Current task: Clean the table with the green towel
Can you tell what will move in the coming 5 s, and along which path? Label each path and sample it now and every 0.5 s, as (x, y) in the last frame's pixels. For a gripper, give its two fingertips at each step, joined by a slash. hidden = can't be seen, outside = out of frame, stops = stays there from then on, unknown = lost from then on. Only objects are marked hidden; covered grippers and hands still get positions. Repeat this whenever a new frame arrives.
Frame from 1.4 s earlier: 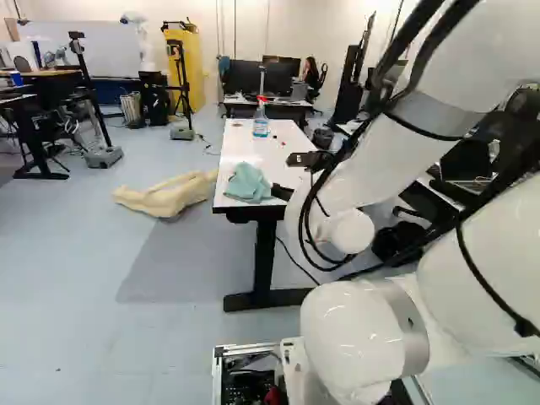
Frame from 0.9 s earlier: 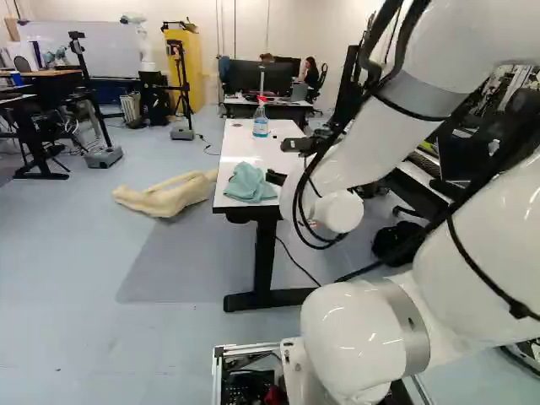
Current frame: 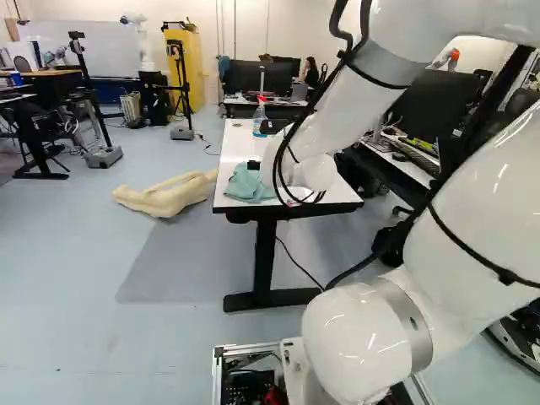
green towel: (249, 184) (249, 184) (249, 184) (249, 184) (249, 184) (249, 184) (249, 184) (250, 186) (250, 185) (251, 180) (262, 171)
robot's right gripper: (253, 164)/(287, 163) (248, 167)/(281, 167) (243, 168)/(275, 170) (237, 169)/(270, 171) (231, 164)/(262, 166) (231, 168)/(262, 170) (231, 173)/(261, 175) (241, 176)/(250, 176) (244, 174)/(247, 174) (247, 165)/(251, 165) (259, 155)/(263, 156)

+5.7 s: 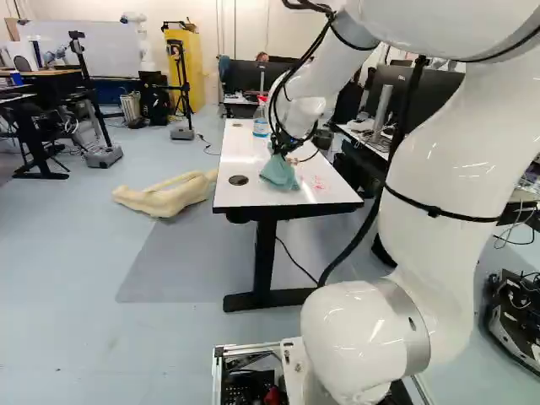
green towel: (279, 171) (289, 172) (300, 172) (310, 173) (311, 174) (309, 176) (309, 180) (309, 181) (308, 181) (307, 182) (308, 186)
robot's right gripper: (276, 155)/(279, 155) (288, 155)/(291, 156) (299, 155)/(303, 156) (311, 155)/(314, 156) (310, 155)/(313, 156) (309, 161)/(312, 162) (308, 168)/(311, 169) (307, 172)/(310, 173) (306, 174)/(310, 175) (304, 174)/(308, 175) (304, 179)/(308, 180)

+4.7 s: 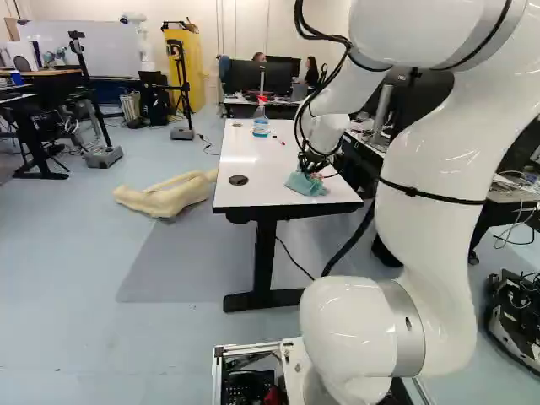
green towel: (306, 183) (310, 189) (314, 194) (322, 194) (325, 191) (322, 186) (315, 184) (310, 185) (308, 187) (312, 189) (317, 187)
robot's right gripper: (303, 176)/(306, 177) (307, 182)/(310, 183) (317, 186)/(321, 188) (329, 187)/(333, 188) (332, 183)/(335, 184) (324, 177)/(327, 178) (313, 175)/(316, 176) (302, 174)/(305, 175) (302, 179)/(305, 180) (313, 182)/(317, 183) (324, 182)/(328, 183)

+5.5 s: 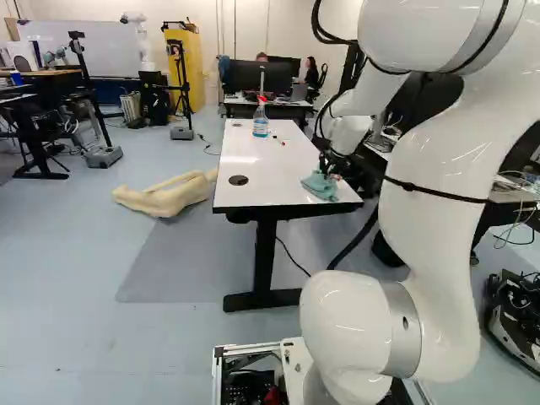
green towel: (321, 186) (314, 181) (308, 180) (303, 181) (303, 186) (303, 183) (303, 186) (304, 189) (304, 189) (298, 186) (285, 181)
robot's right gripper: (323, 177)/(327, 178) (312, 173)/(315, 174) (301, 171)/(304, 172) (295, 175)/(298, 175) (296, 179)/(299, 180) (297, 172)/(300, 173) (297, 172)/(301, 173) (300, 177)/(304, 178) (300, 177)/(304, 178) (295, 170)/(298, 171) (281, 165)/(285, 165)

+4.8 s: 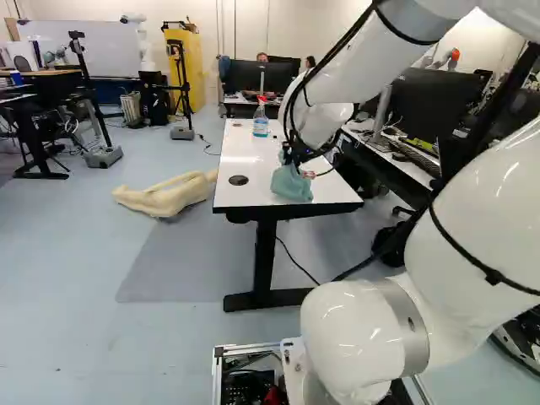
green towel: (290, 182) (277, 180) (264, 177) (255, 177) (252, 180) stops
robot's right gripper: (287, 165)/(291, 166) (273, 164)/(277, 164) (260, 162)/(263, 163) (247, 160)/(251, 161) (240, 159)/(258, 161) (233, 157)/(266, 160) (241, 156)/(274, 160) (254, 156)/(287, 161) (267, 156)/(300, 162) (280, 155)/(312, 163) (281, 156)/(313, 163)

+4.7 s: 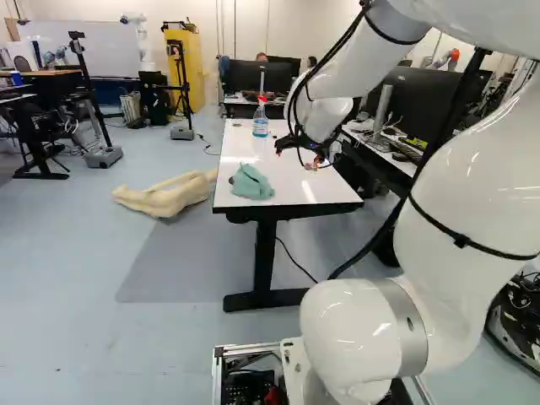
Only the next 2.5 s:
robot's right gripper: (280, 155)/(313, 163) (281, 157)/(313, 164) (281, 160)/(314, 166) (281, 166)/(315, 170) (280, 173)/(315, 176) (279, 179)/(314, 180)

